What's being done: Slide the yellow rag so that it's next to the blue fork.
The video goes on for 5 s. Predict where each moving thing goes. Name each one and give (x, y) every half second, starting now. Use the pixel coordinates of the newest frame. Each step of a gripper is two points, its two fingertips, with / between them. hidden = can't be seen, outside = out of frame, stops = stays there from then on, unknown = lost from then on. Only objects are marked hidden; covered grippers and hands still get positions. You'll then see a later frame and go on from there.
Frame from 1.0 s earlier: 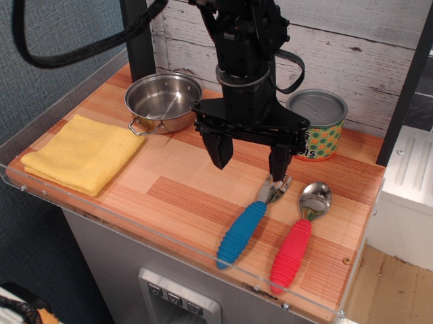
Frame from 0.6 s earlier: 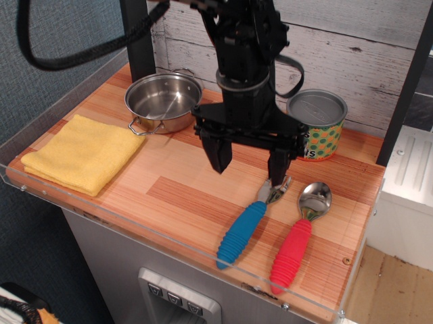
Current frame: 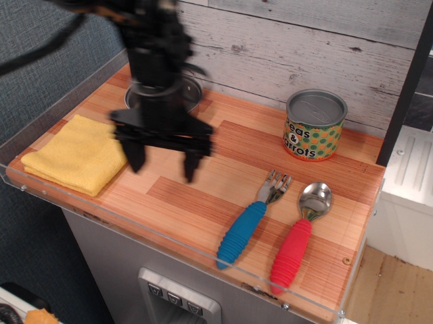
yellow rag: (85, 154) (85, 154) (85, 154) (85, 154) (88, 155) (118, 165) (143, 176) (164, 182) (177, 186) (184, 190) (189, 193)
black robot gripper: (136, 172)/(189, 182) (78, 161)/(120, 169) (69, 151)/(80, 155) (82, 155)/(89, 158) (87, 161)/(94, 163) (118, 171)/(126, 173) (144, 181)/(152, 184) (165, 186)/(172, 189) (177, 190)/(184, 193) (183, 194)/(191, 197) (184, 191)/(202, 196)

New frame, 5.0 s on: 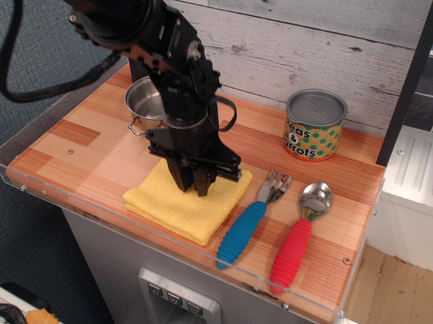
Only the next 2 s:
black robot gripper: (184, 191)/(202, 196) (181, 168)/(214, 175) (178, 145)/(227, 155) (158, 115)/(209, 120) (129, 91)/(181, 91)

